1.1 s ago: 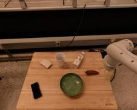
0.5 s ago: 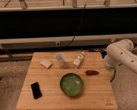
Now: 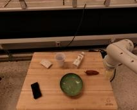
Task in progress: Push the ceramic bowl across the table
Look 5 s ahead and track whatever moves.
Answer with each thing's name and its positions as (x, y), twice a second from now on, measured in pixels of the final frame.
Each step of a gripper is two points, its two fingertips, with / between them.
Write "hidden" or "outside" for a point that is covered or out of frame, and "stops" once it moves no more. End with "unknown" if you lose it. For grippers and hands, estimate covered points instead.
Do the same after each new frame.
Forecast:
green ceramic bowl: (72, 85) (72, 85) (72, 85) (72, 85) (72, 85) (72, 85) (72, 85) (72, 85) (72, 85) (71, 85) (67, 85)
robot's right gripper: (106, 79)/(102, 64) (106, 79)/(102, 64) (101, 83)/(96, 68) (97, 86)/(93, 71) (95, 87)/(91, 72) (94, 88)/(89, 73) (92, 87)/(88, 75) (90, 85)/(88, 78) (88, 83)/(87, 81) (85, 84)/(84, 82) (80, 85)/(79, 83)

